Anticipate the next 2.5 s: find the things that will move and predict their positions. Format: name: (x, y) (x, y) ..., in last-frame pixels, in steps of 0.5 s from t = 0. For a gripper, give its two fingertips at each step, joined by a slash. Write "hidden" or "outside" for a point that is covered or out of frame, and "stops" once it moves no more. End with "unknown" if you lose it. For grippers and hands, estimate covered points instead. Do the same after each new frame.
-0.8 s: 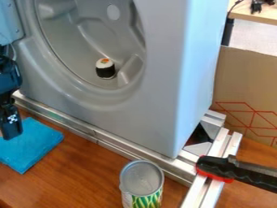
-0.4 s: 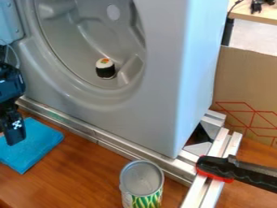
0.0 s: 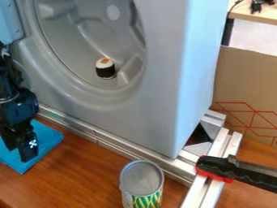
blue cloth: (25, 145) (25, 145) (25, 145) (26, 147) (32, 162) (52, 195)
black robot gripper: (29, 159)/(12, 149) (27, 156)/(7, 145) (25, 150)/(4, 140) (26, 157)/(5, 146) (31, 178)/(12, 166) (49, 206)/(29, 201)

